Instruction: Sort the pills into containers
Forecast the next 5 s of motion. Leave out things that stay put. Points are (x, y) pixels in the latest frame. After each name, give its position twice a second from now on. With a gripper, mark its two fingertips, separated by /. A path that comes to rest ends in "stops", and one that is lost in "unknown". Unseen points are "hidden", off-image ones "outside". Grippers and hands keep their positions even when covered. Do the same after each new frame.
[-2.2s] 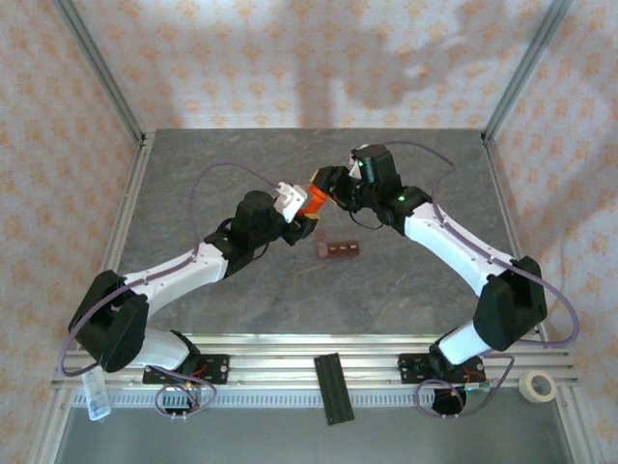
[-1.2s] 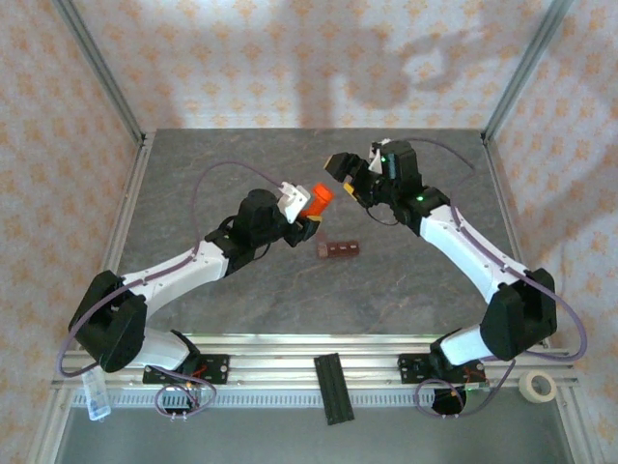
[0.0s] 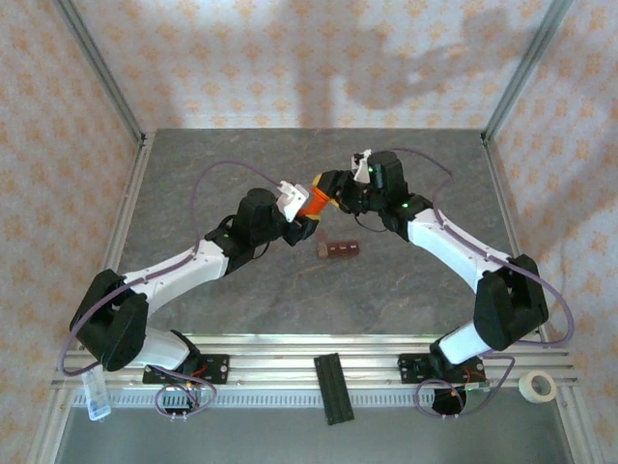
robot's right gripper: (316, 184)/(325, 192) (318, 172)/(334, 186) (327, 170)/(343, 191) (315, 184)/(326, 197) (316, 180)/(324, 188) (319, 162)/(333, 175) (322, 172)/(339, 191) (317, 181)/(330, 196) (317, 185)/(325, 193) (316, 178)/(323, 183) (321, 164)/(339, 178)

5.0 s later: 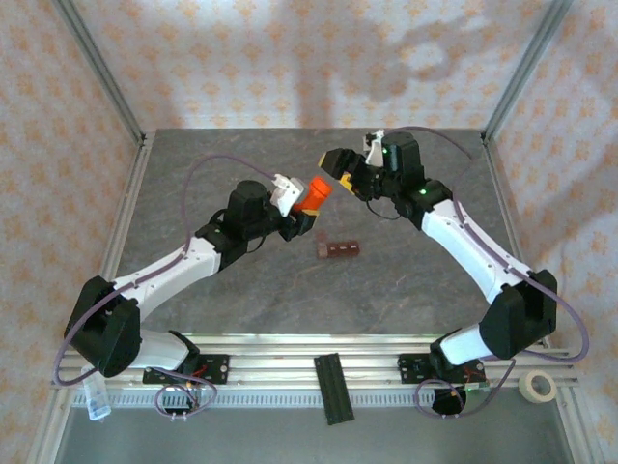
robot's right gripper: (321, 164)/(340, 179) (316, 173)/(333, 191) (316, 179)/(328, 192) (317, 182)/(326, 192) (318, 177)/(326, 182) (321, 166)/(338, 180) (317, 180)/(335, 197) (319, 185)/(327, 193) (324, 178)/(331, 184) (325, 174)/(330, 177) (334, 162)/(350, 178)

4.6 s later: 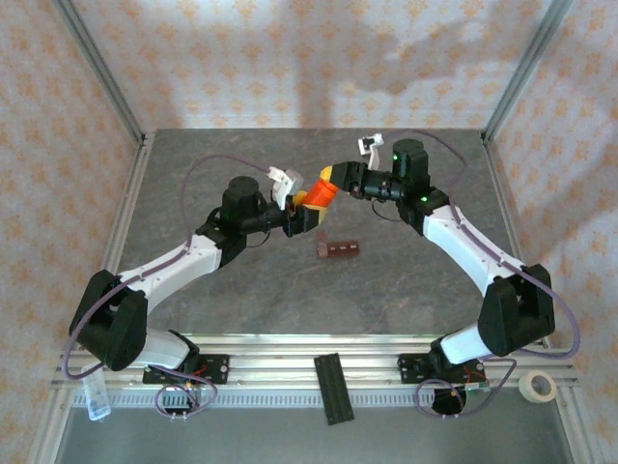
robot's right gripper: (325, 174)/(331, 178) (337, 163)/(353, 181) (322, 179)/(339, 198) (322, 181)/(333, 194) (321, 180)/(331, 193) (323, 182)/(330, 191) (326, 170)/(332, 175) (327, 170)/(334, 176) (330, 163)/(347, 181) (320, 176)/(336, 195) (321, 181)/(329, 191)

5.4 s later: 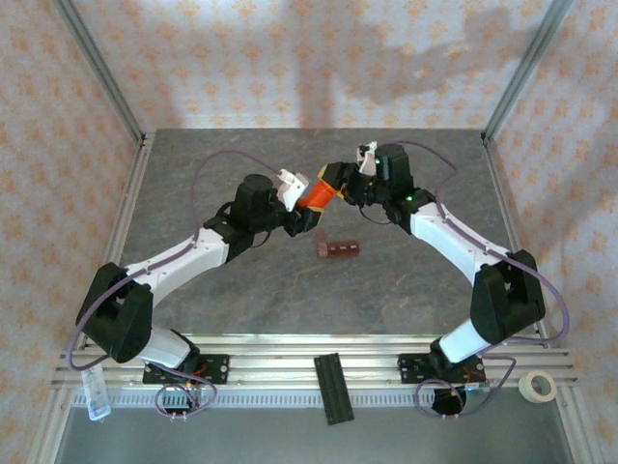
orange pill bottle: (316, 197) (313, 195) (311, 193) (309, 190) (304, 190) (302, 196) (302, 199) (302, 201) (301, 205) (300, 214) (299, 230)
orange bottle cap: (327, 184) hidden hidden hidden hidden (391, 234) hidden hidden hidden hidden hidden
robot's left gripper: (310, 199)/(321, 210) (319, 200)/(326, 209) (319, 201)/(326, 210) (306, 192)/(316, 202) (298, 190)/(311, 199) (299, 197)/(312, 207) (295, 201)/(309, 210) (296, 202)/(310, 211) (297, 203)/(310, 212) (289, 216)/(303, 225) (287, 240)/(301, 248)
robot's right gripper: (322, 175)/(330, 183) (335, 163)/(342, 167) (356, 168)/(366, 173) (382, 203)/(395, 211) (388, 222)/(400, 229) (382, 222)/(402, 235) (363, 231)/(368, 234) (361, 240)/(364, 242) (352, 242)/(355, 244) (351, 206)/(368, 220) (356, 169)/(376, 187)

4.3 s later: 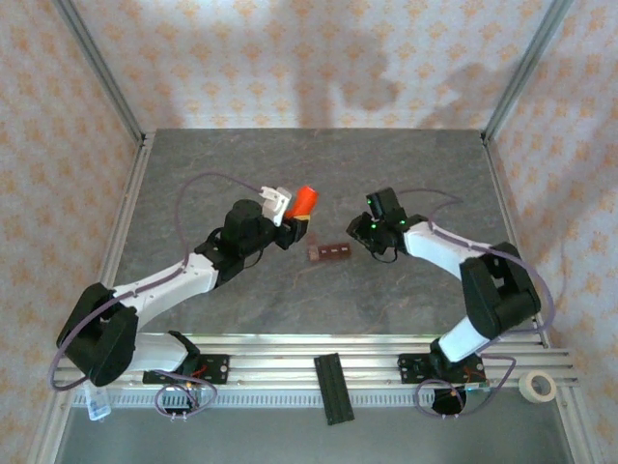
orange pill bottle: (300, 207) (300, 224) (299, 240) (298, 257) (299, 258) (301, 259) stops
robot's left gripper: (293, 208)/(307, 217) (286, 230)/(300, 239) (289, 253)/(302, 262) (289, 259)/(303, 267) (290, 263)/(303, 271) (292, 263)/(305, 270) stops
robot's right gripper: (351, 232)/(360, 238) (357, 179)/(377, 196) (351, 161)/(370, 180) (342, 153)/(360, 174) (341, 151)/(359, 172) (341, 148)/(359, 169) (329, 155)/(345, 177) (331, 156)/(347, 178) (334, 155)/(351, 176) (345, 185)/(365, 202) (348, 221)/(370, 231)

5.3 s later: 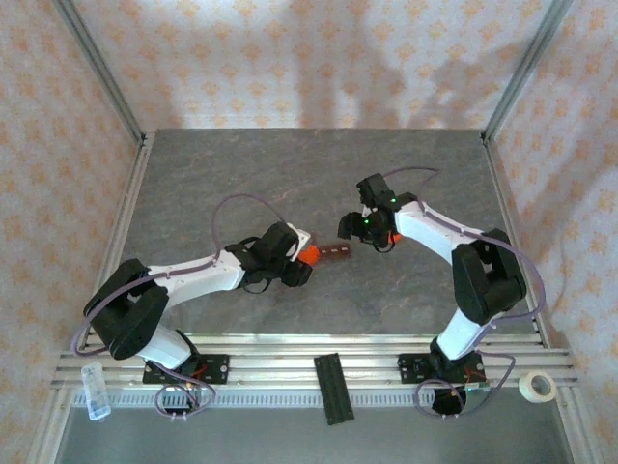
robot's right gripper: (344, 235)/(367, 240) (343, 246)/(364, 249) stops

